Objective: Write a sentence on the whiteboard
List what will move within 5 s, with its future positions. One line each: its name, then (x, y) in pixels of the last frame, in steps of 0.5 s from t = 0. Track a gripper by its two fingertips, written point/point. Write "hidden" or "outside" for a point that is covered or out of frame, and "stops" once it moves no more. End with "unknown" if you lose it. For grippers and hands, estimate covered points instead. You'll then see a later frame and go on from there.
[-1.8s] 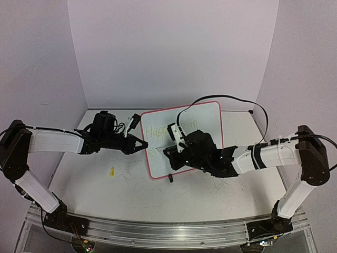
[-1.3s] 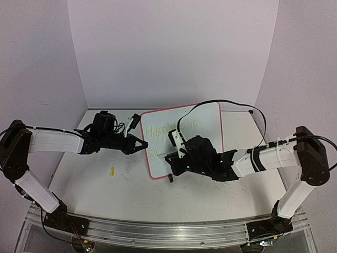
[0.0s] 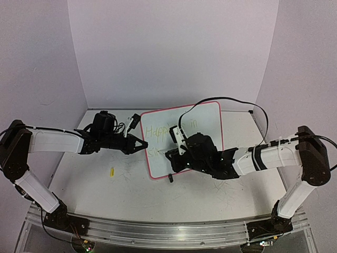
white marker with yellow tip: (167, 154) (168, 156) (168, 156) (168, 154) (167, 153) (167, 152) (167, 151) (168, 151) (172, 150) (178, 147) (183, 144)
right gripper: (165, 155)/(167, 152) (166, 157)/(168, 154) (167, 157)/(168, 154) (166, 155)/(168, 152) (166, 153)/(167, 150) (166, 153)/(167, 150) (166, 151)/(167, 148) (167, 152)/(168, 149) (171, 150)/(173, 147) (176, 148)/(178, 144) (181, 145)/(183, 142)

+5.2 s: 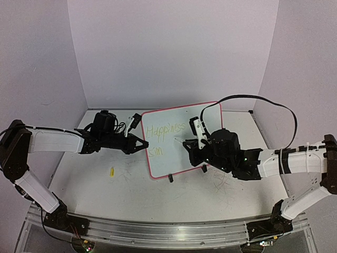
white marker with yellow tip: (184, 143) (179, 146) (176, 149) (174, 150) (171, 150) stops
right gripper: (183, 144)/(185, 141) (178, 147)/(180, 144) (175, 150)/(177, 146) (173, 150)/(175, 147) (169, 151)/(171, 148) stops

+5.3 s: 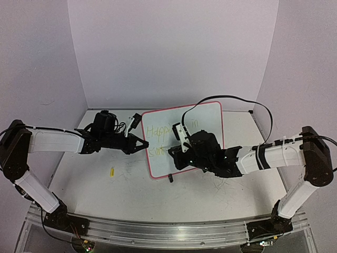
white marker with yellow tip: (170, 151) (171, 151) (172, 150) (173, 150) (173, 149) (173, 149) (174, 151) (172, 154) (176, 151) (177, 148) (176, 148)
right gripper: (168, 152)/(170, 149) (170, 151)/(171, 148) (171, 151)/(173, 147) (172, 150)/(173, 147) (172, 150)/(173, 147) (172, 150)/(173, 147) (172, 152)/(174, 149) (171, 155)/(172, 152) (174, 152)/(176, 149) (175, 149)/(177, 146) (175, 149)/(176, 146)

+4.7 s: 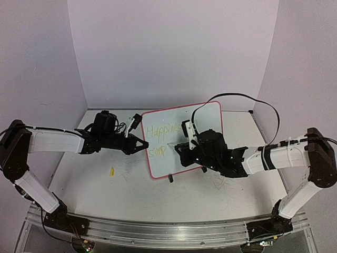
white marker with yellow tip: (176, 148) (176, 149) (178, 155) (179, 148) (179, 148) (180, 147) (180, 148) (180, 150) (180, 153) (180, 154) (186, 148)
right gripper: (175, 148)/(176, 145) (175, 149)/(176, 146) (176, 156)/(178, 152) (178, 149)/(180, 145) (178, 149)/(179, 145) (179, 148)/(180, 145) (178, 149)/(180, 146) (178, 151)/(180, 148) (178, 153)/(180, 150) (179, 155)/(181, 152) (185, 149)/(186, 145)

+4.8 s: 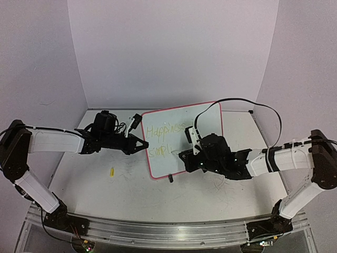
white marker with yellow tip: (181, 154) (192, 141) (189, 146) (187, 150) (183, 151) (182, 148) (183, 149) (182, 151) (182, 153) (183, 151) (185, 148)
right gripper: (179, 155)/(181, 152) (191, 141)/(193, 137) (188, 147)/(190, 143) (185, 150)/(187, 147) (182, 152)/(184, 148) (181, 149)/(183, 146) (181, 150)/(183, 147) (181, 152)/(183, 149) (180, 154)/(182, 151) (182, 152)/(184, 148) (183, 148)/(185, 145)

